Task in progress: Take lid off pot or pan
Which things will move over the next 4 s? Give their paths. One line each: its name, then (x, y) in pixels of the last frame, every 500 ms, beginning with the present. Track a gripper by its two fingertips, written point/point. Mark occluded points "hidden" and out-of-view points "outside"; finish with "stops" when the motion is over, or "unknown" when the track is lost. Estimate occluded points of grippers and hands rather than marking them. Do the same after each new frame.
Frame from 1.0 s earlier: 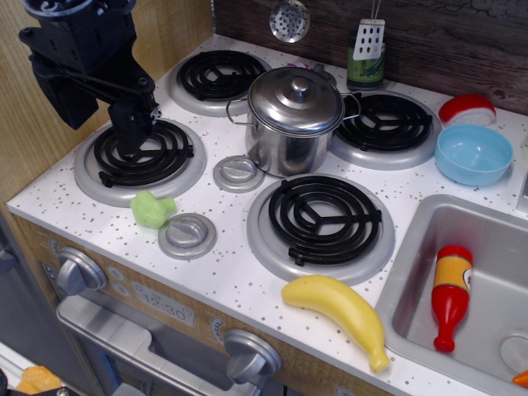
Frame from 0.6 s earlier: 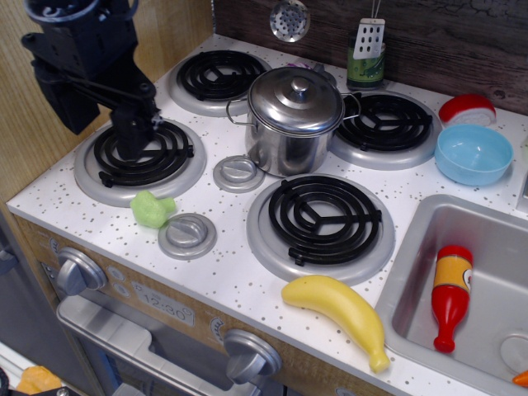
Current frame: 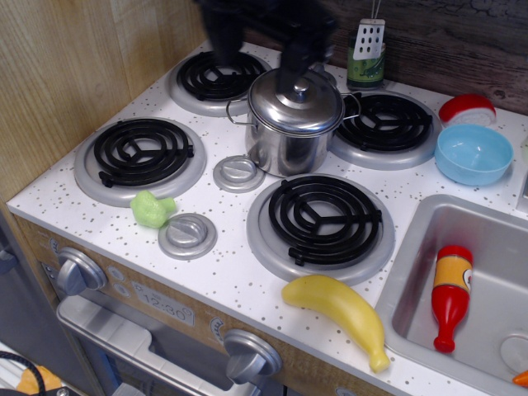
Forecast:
steel pot lid: (296, 101) (296, 101) (296, 101) (296, 100) (300, 93) (312, 97) (323, 149) (322, 199) (312, 214)
black robot gripper: (225, 63)/(285, 89) (285, 60)/(336, 86) (285, 75)/(328, 103) (279, 84)/(311, 108) (293, 83)/(309, 94) (305, 87)/(322, 97) (311, 144)/(332, 148) (309, 189)/(333, 193) (292, 200)/(334, 207)

